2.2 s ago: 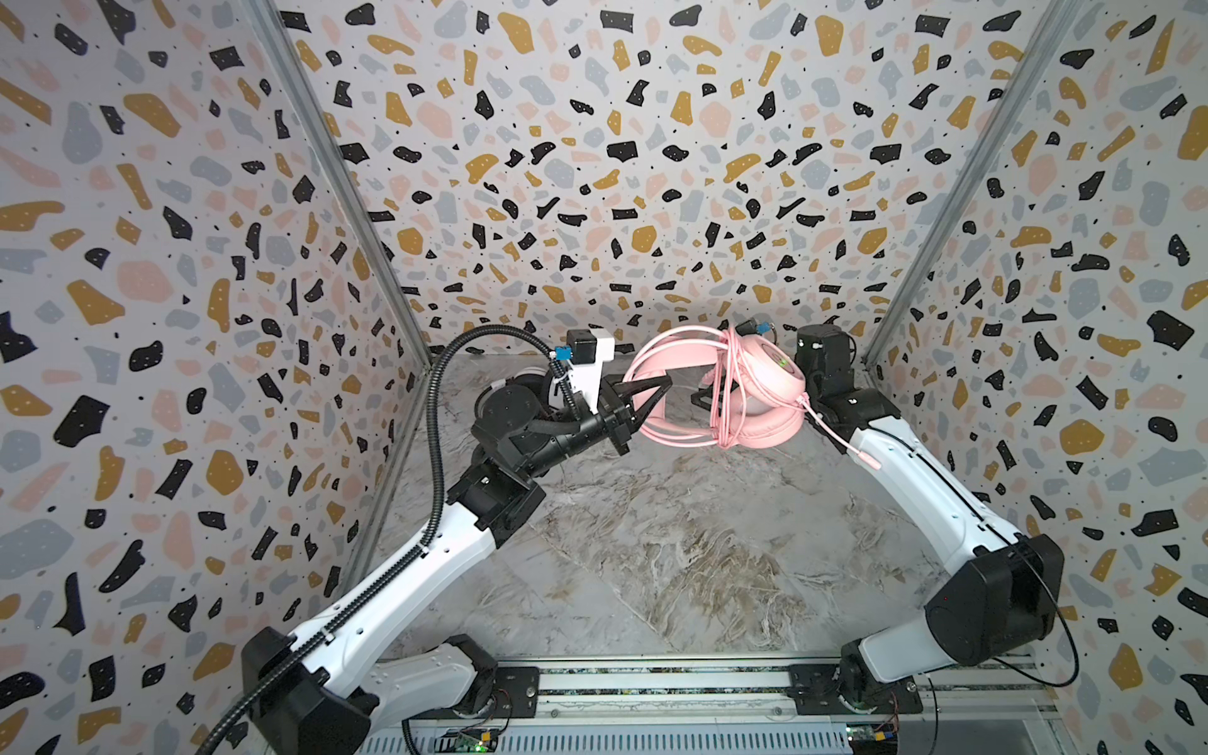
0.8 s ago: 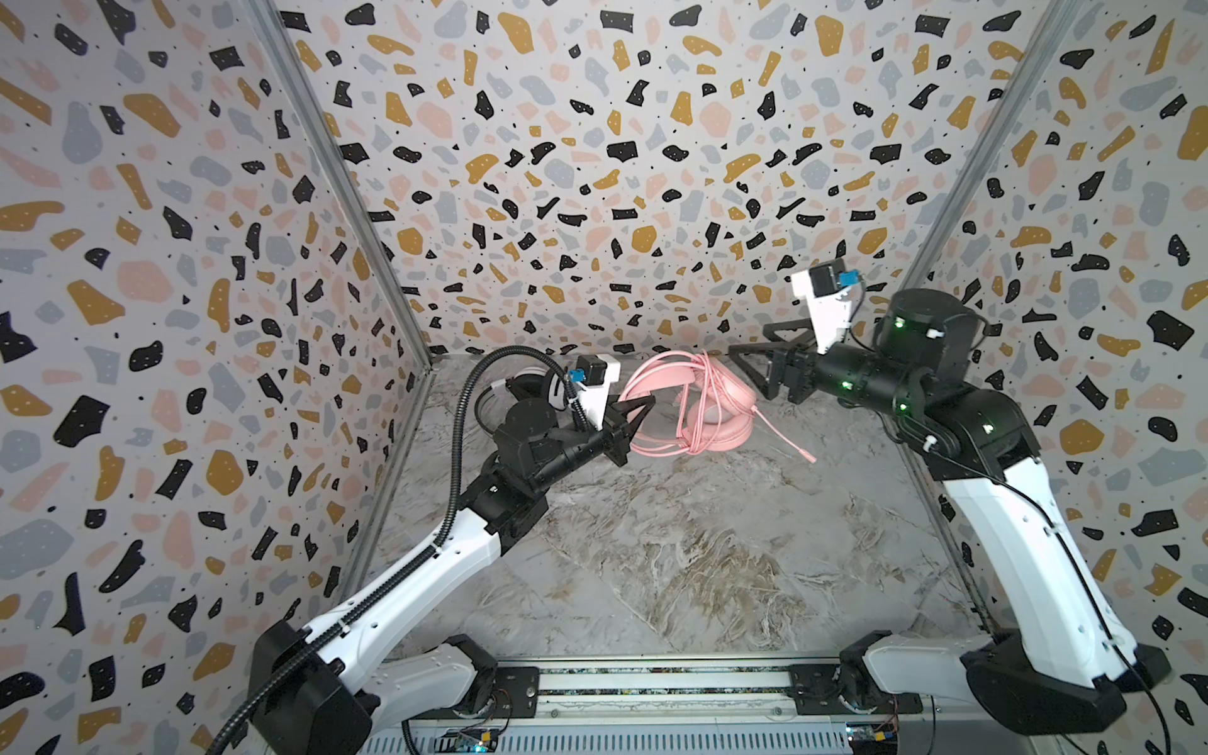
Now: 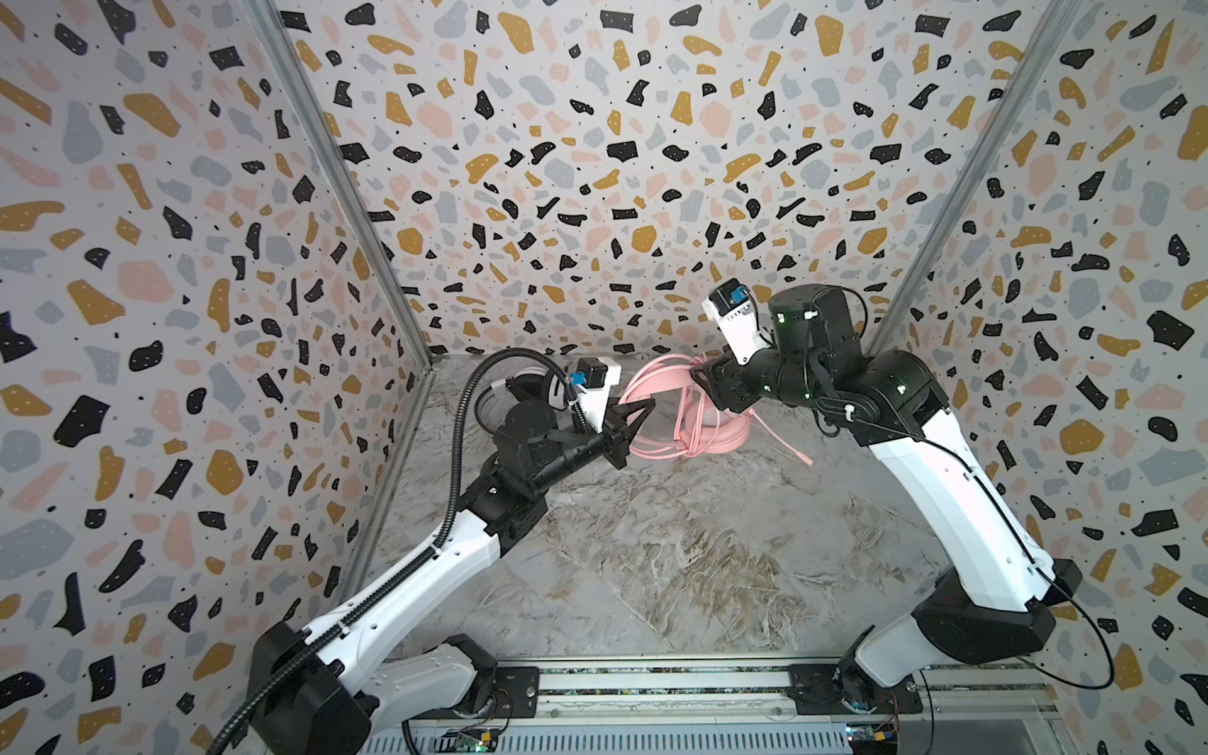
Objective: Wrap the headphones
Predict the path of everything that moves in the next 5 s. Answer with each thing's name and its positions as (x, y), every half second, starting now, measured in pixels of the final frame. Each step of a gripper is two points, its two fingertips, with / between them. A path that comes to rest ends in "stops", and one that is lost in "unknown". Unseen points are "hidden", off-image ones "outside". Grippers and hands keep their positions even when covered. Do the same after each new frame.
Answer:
pink headphones with cable: (691, 406) (687, 408) (679, 411) (687, 422) (696, 438) (694, 499) (686, 525) stops
robot's left gripper: (653, 401)/(655, 403) (653, 404)/(655, 406) (652, 409)/(654, 410) (648, 409)/(650, 410) (667, 431)/(669, 432) (663, 498)/(665, 499) (653, 519)/(655, 519) stops
robot's right gripper: (691, 370)/(723, 352) (687, 376)/(710, 362) (686, 380)/(701, 370) (682, 372)/(687, 369) (710, 402)/(714, 400) (708, 470)/(712, 468) (701, 492)/(715, 485) (730, 470)/(750, 464) (752, 513)/(771, 515) (727, 526)/(742, 528) (729, 482)/(730, 482)

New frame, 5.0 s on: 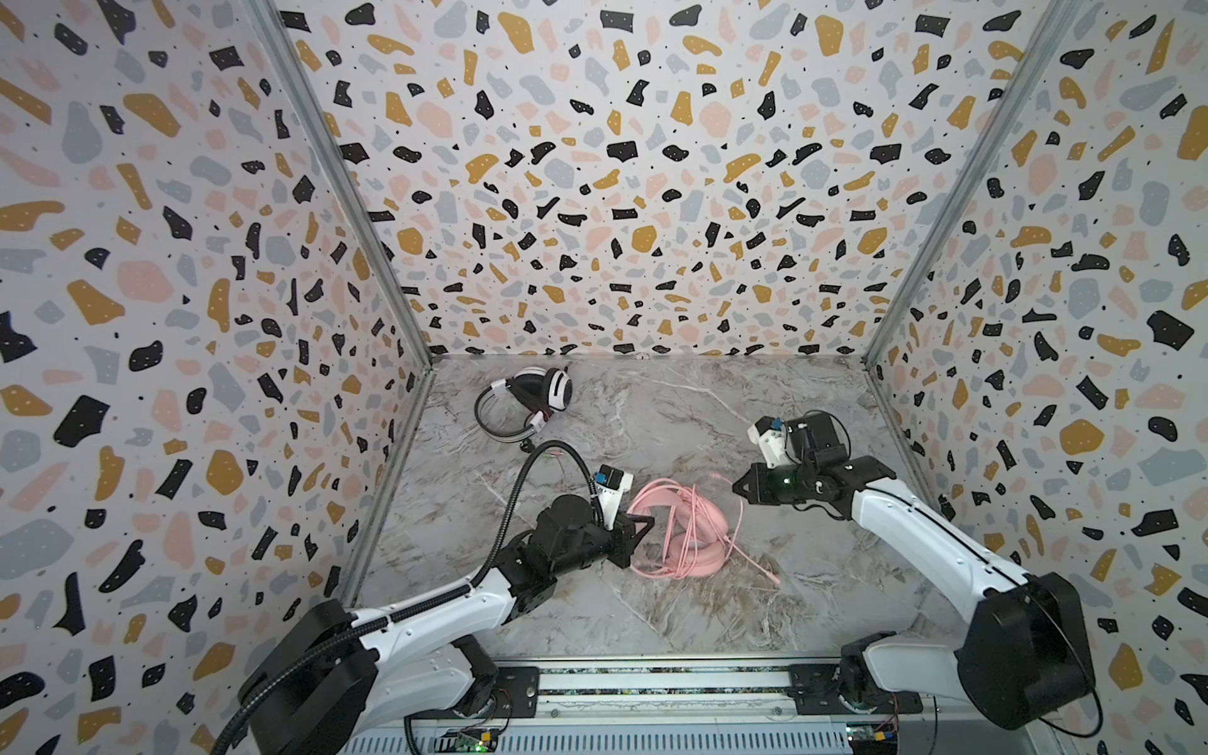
pink headphones with cable: (681, 530) (685, 521) (670, 480) (668, 446) (668, 433) (668, 424) (672, 432) (593, 411) (551, 381) (568, 381) (644, 463)
robot's left gripper: (652, 521)/(654, 522) (659, 513)/(660, 513) (637, 473)/(638, 473) (635, 444)/(636, 444) (633, 422)/(634, 422) (643, 412)/(644, 412) (641, 427)/(642, 427) (564, 411)/(565, 411) (522, 383)/(523, 383) (532, 366)/(534, 365) (631, 447)/(632, 448)
robot's right gripper: (731, 487)/(731, 487) (679, 484)/(680, 484) (698, 478)/(699, 477) (699, 481)/(700, 480) (683, 464)/(684, 464) (620, 467)/(621, 467) (809, 327)/(810, 327) (852, 337)/(854, 337) (897, 327)/(899, 327) (922, 273)/(924, 273) (868, 202)/(869, 202)

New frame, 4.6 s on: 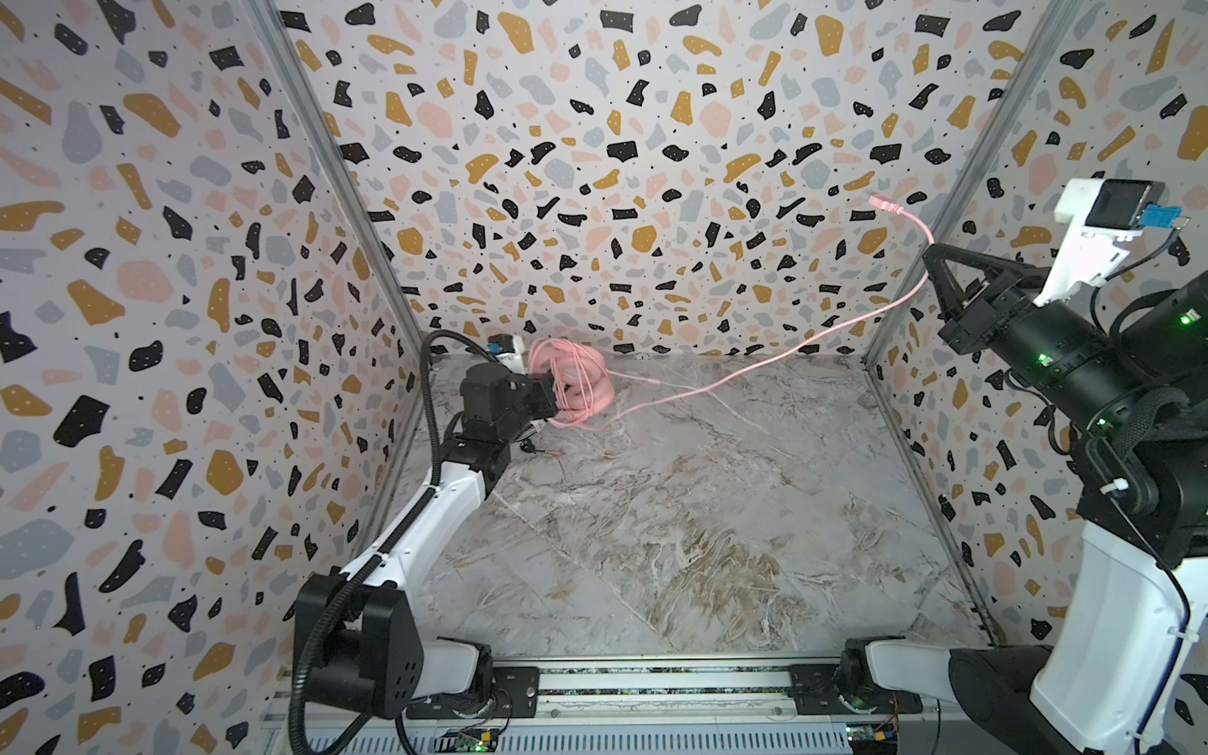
pink headphones with cable: (572, 381) (662, 483) (734, 542) (770, 421) (738, 320) (685, 315) (702, 362) (717, 398) (710, 417) (710, 438) (674, 473)
robot's left gripper: (552, 377)/(554, 377) (649, 464)/(651, 465) (710, 505)/(711, 507) (730, 399)/(730, 401) (691, 290)/(693, 291) (655, 322)/(657, 322) (655, 366)/(657, 367) (688, 395)/(689, 396) (692, 414)/(693, 415) (681, 420)/(682, 421) (638, 446)/(639, 446)
robot's right gripper: (923, 254)/(924, 254) (859, 206)/(860, 206) (843, 238)/(844, 238) (770, 343)/(771, 343) (741, 400)/(741, 400) (778, 419)/(779, 419) (793, 336)/(794, 336) (750, 297)/(752, 297) (731, 341)/(732, 341) (721, 394)/(721, 393) (702, 445)/(703, 445)

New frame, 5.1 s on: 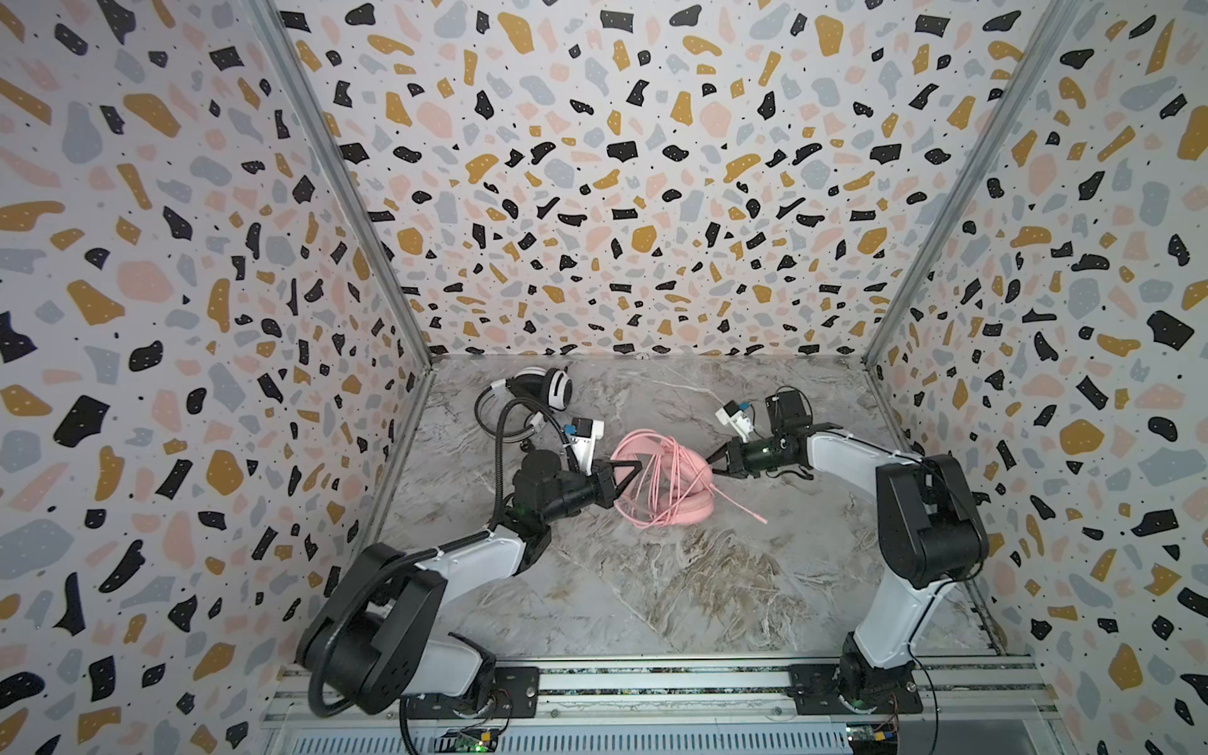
pink headphones with cable: (666, 479) (672, 486) (674, 479) (668, 462) (676, 444) (684, 464) (694, 483) (695, 494) (693, 502) (690, 499) (686, 482)
robot's left gripper: (638, 462)/(639, 463) (644, 478)/(645, 478) (649, 472)/(651, 472) (644, 453)/(644, 453) (651, 434)/(652, 434) (665, 456)/(666, 457) (677, 466)/(678, 466) (672, 479)/(673, 479) (662, 479)/(664, 480) (655, 478)/(657, 478) (650, 467)/(652, 466)
robot's right gripper: (700, 467)/(700, 467) (698, 474)/(698, 475) (687, 424)/(688, 424) (691, 430)/(691, 430) (695, 408)/(696, 408) (707, 376)/(708, 376) (687, 438)/(688, 438) (688, 469)/(689, 470) (687, 474)/(688, 474) (689, 472)/(700, 471) (708, 447)/(725, 448)

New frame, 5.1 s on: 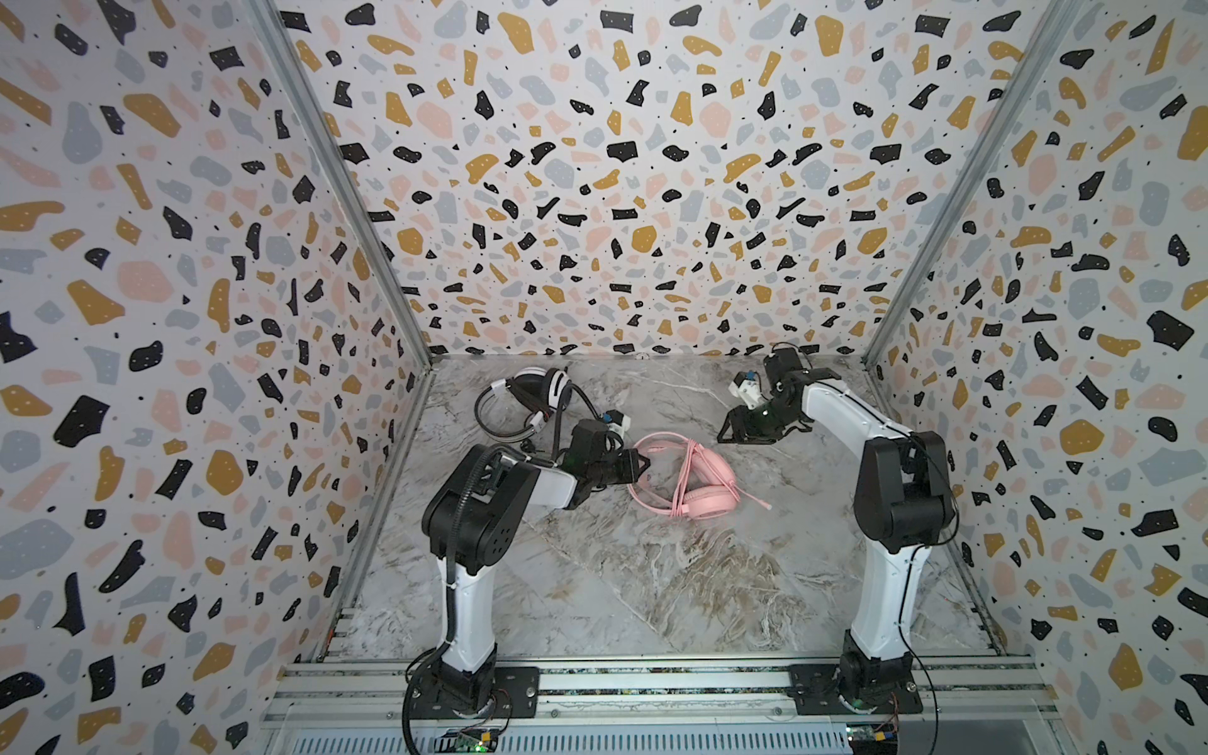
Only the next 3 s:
robot's left gripper: (649, 464)/(651, 464) (641, 448)/(657, 447) (576, 426)/(602, 424) (467, 462)/(504, 448) (435, 498)/(480, 478) (446, 482)/(495, 468) (446, 481)/(496, 468)
robot's right gripper: (718, 438)/(736, 440) (748, 423)/(768, 426) (783, 436)/(807, 438) (820, 461)/(849, 468) (812, 468)/(843, 473) (798, 464)/(847, 468) (798, 463)/(847, 468)

